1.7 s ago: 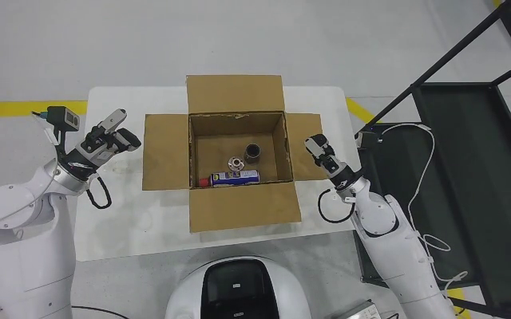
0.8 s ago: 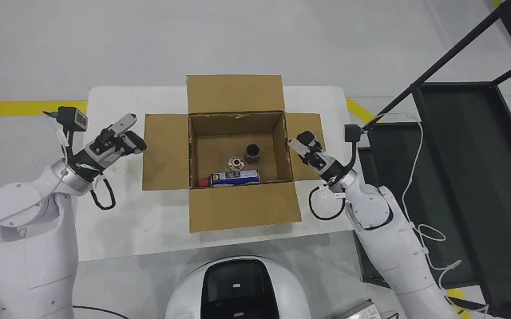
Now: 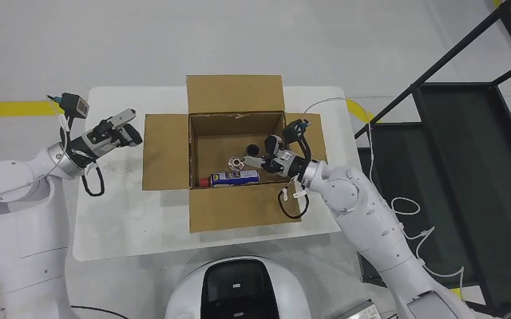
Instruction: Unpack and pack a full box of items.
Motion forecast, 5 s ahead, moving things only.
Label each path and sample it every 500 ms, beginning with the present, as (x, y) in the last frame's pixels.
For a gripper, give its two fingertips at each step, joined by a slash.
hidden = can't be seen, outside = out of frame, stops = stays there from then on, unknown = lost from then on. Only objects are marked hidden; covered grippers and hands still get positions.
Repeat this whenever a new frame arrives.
dark metal cylindrical sleeve: (252, 153) (252, 153) (252, 153) (252, 153) (252, 153) (252, 153) (246, 147) (259, 143) (287, 141) (315, 138) (336, 140)
robot's right gripper: (243, 161)/(265, 141) (243, 161)/(265, 140) (242, 162)/(264, 141) (234, 165)/(261, 142) (237, 164)/(264, 140) (238, 163)/(260, 143) (234, 151)/(243, 141) (247, 152)/(257, 139) (258, 151)/(269, 138) (277, 140)/(289, 129) (334, 135)/(348, 131)

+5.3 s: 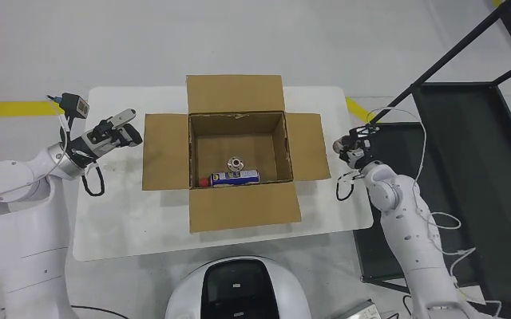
robot's right gripper: (333, 142)/(346, 139) (329, 146)/(342, 145) (327, 148)/(349, 148) (331, 127)/(369, 125) (287, 148)/(319, 123) (280, 150)/(311, 122) (230, 173)/(250, 138) (229, 170)/(251, 138) (219, 172)/(238, 136) (222, 174)/(234, 141) (227, 172)/(236, 147)

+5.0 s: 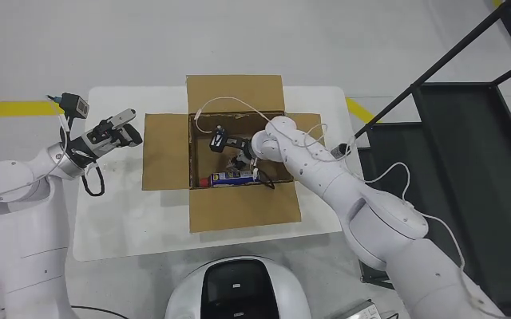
silver metal flange: (236, 163) (236, 163) (236, 163) (234, 156) (226, 144) (246, 146) (266, 148) (301, 155) (336, 161) (347, 171) (342, 172)
robot's left gripper: (143, 130)/(132, 112) (143, 130)/(132, 112) (143, 130)/(132, 112) (143, 130)/(132, 112) (143, 130)/(132, 112) (143, 130)/(132, 112) (143, 130)/(132, 112) (107, 120)/(90, 97) stops
robot's right gripper: (227, 172)/(236, 147) (228, 174)/(236, 152) (231, 173)/(236, 159) (232, 158)/(232, 156) (224, 147)/(224, 146) (244, 157)/(245, 155) (265, 152)/(265, 151) (268, 150)/(269, 149) (338, 153)/(340, 152) (344, 175)/(346, 174) (334, 172)/(335, 171)

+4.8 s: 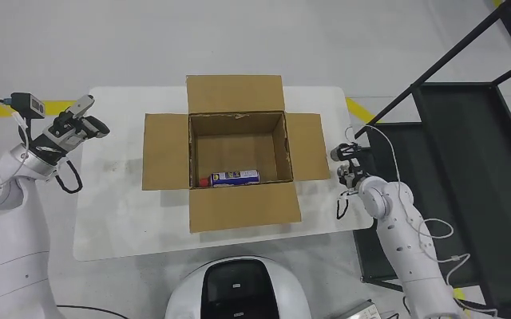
robot's right gripper: (340, 171)/(341, 171) (332, 171)/(338, 170) (327, 167)/(364, 162) (322, 142)/(363, 132) (259, 166)/(284, 130) (256, 169)/(278, 132) (239, 177)/(248, 135) (235, 183)/(238, 144) (233, 193)/(233, 154) (230, 192)/(231, 155) (231, 184)/(235, 147)

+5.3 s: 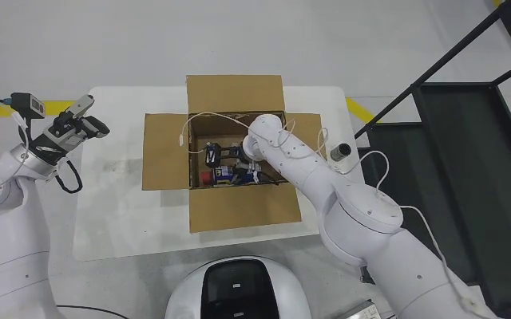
blue spray can with red cap: (232, 175) (233, 171) (234, 161) (233, 152) (238, 143) (255, 133) (270, 134) (270, 134) (270, 134) (270, 134) (278, 131)
robot's right gripper: (232, 187)/(235, 149) (232, 186)/(233, 156) (231, 175)/(231, 158) (226, 161)/(226, 143) (231, 159)/(231, 139) (252, 148)/(261, 125) (259, 148)/(270, 126) stops

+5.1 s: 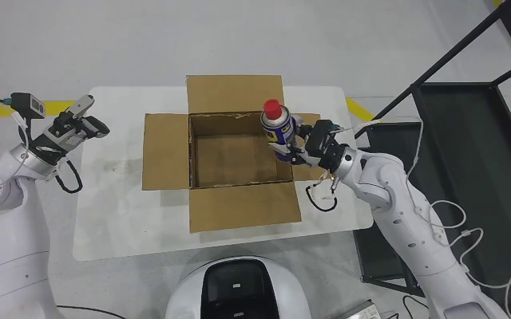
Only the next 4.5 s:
blue spray can with red cap: (279, 131) (300, 142) (321, 154) (342, 166) (349, 186) (350, 185) (354, 203) (340, 197) stops
robot's right gripper: (268, 145)/(279, 123) (320, 162)/(333, 145) (320, 162)/(333, 145) (330, 171)/(343, 157) (337, 189)/(351, 177) (338, 188)/(353, 176) (342, 203)/(358, 195) (329, 197)/(345, 190) (327, 190)/(343, 184) (323, 196)/(349, 185)

